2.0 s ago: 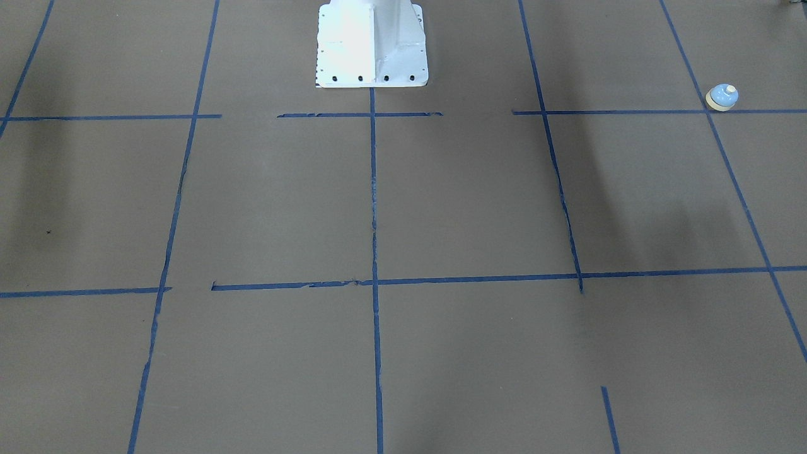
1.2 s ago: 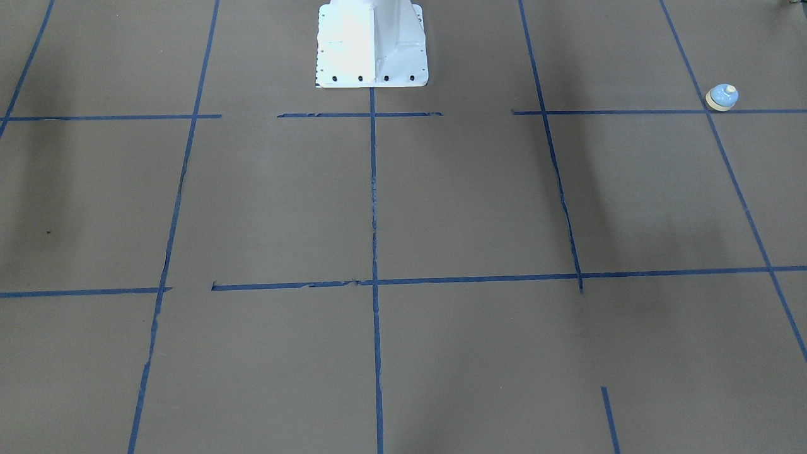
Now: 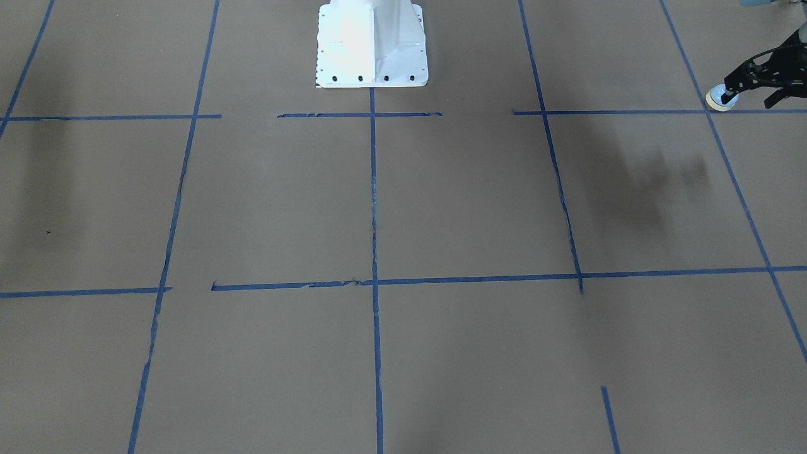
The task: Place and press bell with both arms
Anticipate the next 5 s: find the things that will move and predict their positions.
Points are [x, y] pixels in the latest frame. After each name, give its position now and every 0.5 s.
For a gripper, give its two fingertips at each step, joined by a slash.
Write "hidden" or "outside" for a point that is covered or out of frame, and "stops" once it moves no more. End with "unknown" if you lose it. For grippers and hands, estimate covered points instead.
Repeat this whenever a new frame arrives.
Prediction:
light blue bell: [721, 97] [721, 97] [721, 97] [721, 97] [721, 97] [719, 101] [715, 107] [685, 134] [636, 165] [534, 205] [448, 238]
robot's left gripper: [764, 107]/[724, 103] [752, 97]/[714, 92] [745, 96]/[708, 89] [740, 98]/[704, 91] [738, 101]/[705, 95] [730, 104]/[704, 98] [724, 115]/[697, 108] [706, 135]/[676, 129] [650, 166]/[617, 162] [545, 204]/[511, 204] [451, 236]/[419, 241]

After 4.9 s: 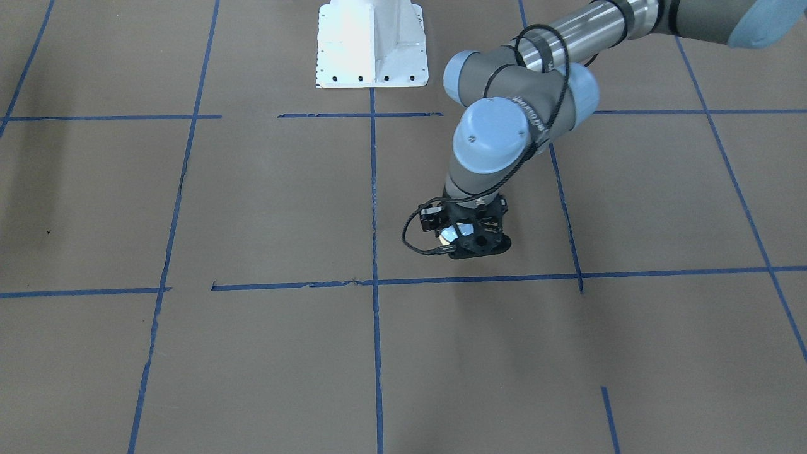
light blue bell: [456, 235] [422, 249] [388, 263] [376, 269] stops
robot's left gripper: [472, 229]/[439, 233] [407, 256]/[376, 261] [393, 260]/[362, 266] [394, 257]/[356, 264] [405, 259]/[358, 268] [502, 253]/[452, 256] [688, 230]/[635, 222] outside/[757, 187] outside outside outside
robot's right gripper: outside outside outside outside outside outside outside outside outside outside [63, 187]/[4, 195]

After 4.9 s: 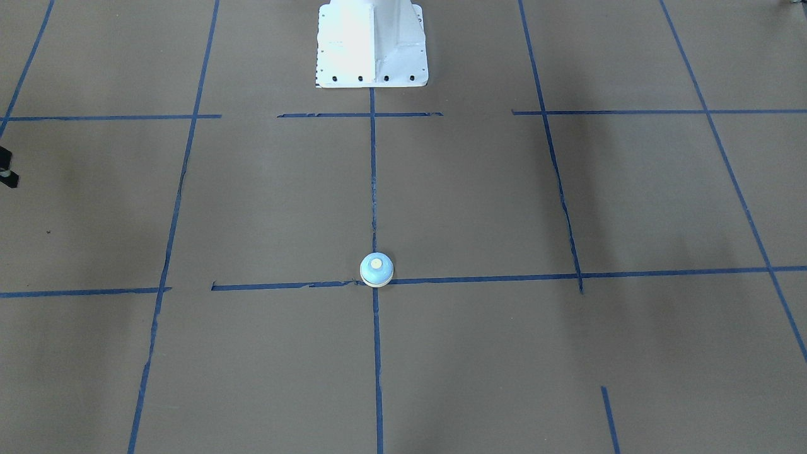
robot's right gripper: [16, 180]/outside [217, 198]/[163, 203] [357, 226]/[308, 225] [388, 254]/[367, 253] [371, 263]/[371, 263] [371, 263]/[371, 263] [374, 261]/[374, 261] [379, 260]/[379, 260] [365, 276]/[350, 275] [238, 293]/[186, 297] [49, 264]/outside

